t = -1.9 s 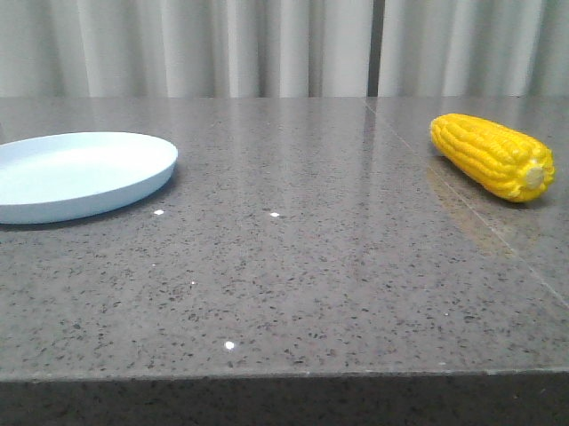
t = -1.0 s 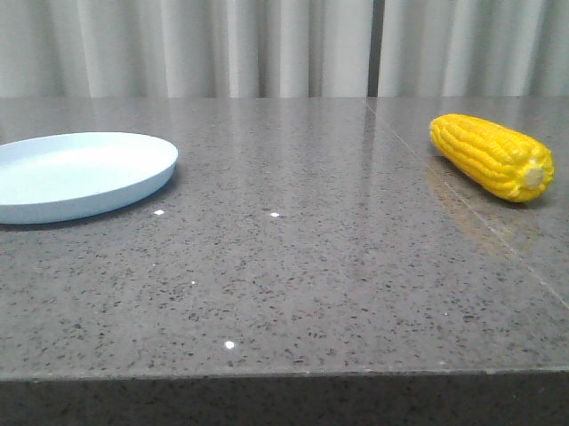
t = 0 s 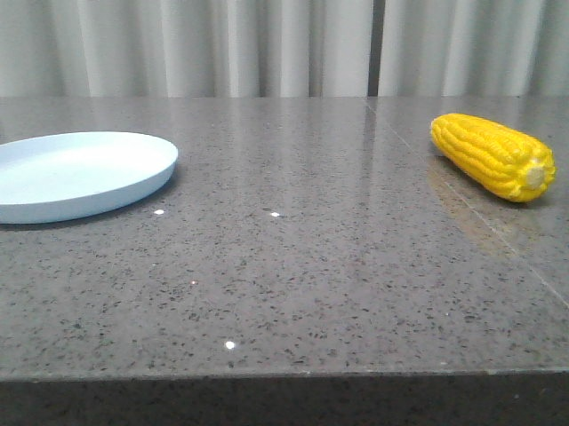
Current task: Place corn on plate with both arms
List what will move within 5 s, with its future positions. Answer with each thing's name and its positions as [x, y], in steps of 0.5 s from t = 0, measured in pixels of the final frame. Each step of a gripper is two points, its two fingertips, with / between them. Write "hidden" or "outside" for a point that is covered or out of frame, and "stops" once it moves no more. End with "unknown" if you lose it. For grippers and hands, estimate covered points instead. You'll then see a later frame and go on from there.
light blue plate: [60, 177] [60, 177] [60, 177] [60, 177] [66, 178] [72, 179] [155, 180] [205, 185] [211, 188] stops
robot's left gripper: outside outside outside outside outside outside [36, 128]/[37, 127] [108, 161]/[118, 157] outside outside outside

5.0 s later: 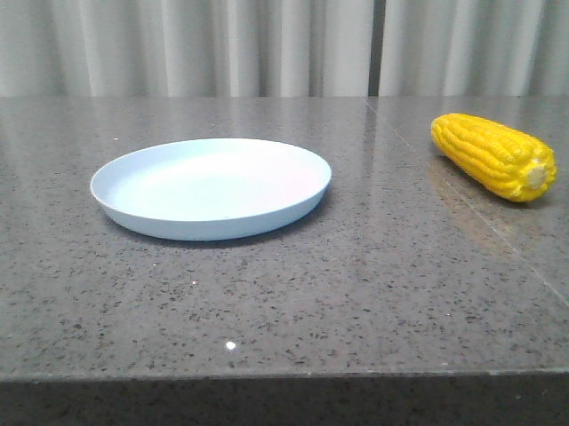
yellow corn cob: [493, 156] [493, 156] [493, 156] [462, 110] [343, 85] [265, 141] [203, 168] [180, 168] [205, 169] [199, 169] [199, 169]
robot's right gripper: outside outside [464, 123]/[531, 131] [462, 136]/[505, 141] [296, 81]/[342, 88] [215, 160]/[266, 164] [296, 35]/[358, 50] outside outside outside outside

